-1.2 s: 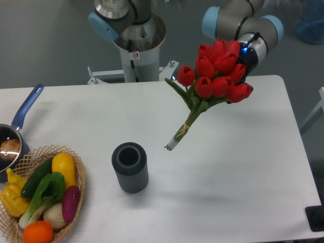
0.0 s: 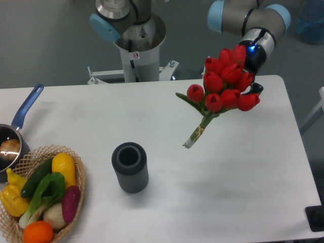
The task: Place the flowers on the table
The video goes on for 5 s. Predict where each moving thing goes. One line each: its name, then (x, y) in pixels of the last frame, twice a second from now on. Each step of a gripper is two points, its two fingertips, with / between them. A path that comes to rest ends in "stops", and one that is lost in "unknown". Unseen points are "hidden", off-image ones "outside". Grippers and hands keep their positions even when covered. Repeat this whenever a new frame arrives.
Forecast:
red tulip bouquet: (223, 92) (229, 103) (229, 113) (229, 124) (225, 135) (216, 146) (213, 153) (213, 155) (213, 158) (213, 162) (216, 163)
gripper: (223, 110)/(207, 100) (230, 118)/(214, 110) (241, 121)/(224, 115) (246, 125)/(231, 121) (234, 133)/(220, 129) (227, 144)/(214, 139) (221, 151)/(210, 146) (223, 152)/(212, 146) (220, 155)/(208, 148) (222, 155)/(207, 148) (230, 155)/(207, 141)

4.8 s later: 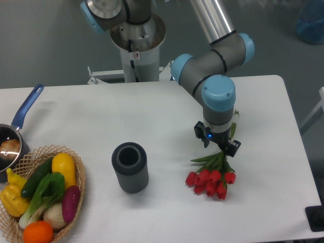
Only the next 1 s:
gripper: (225, 155)/(207, 145) (235, 149)/(210, 137) (245, 149)/(215, 139)

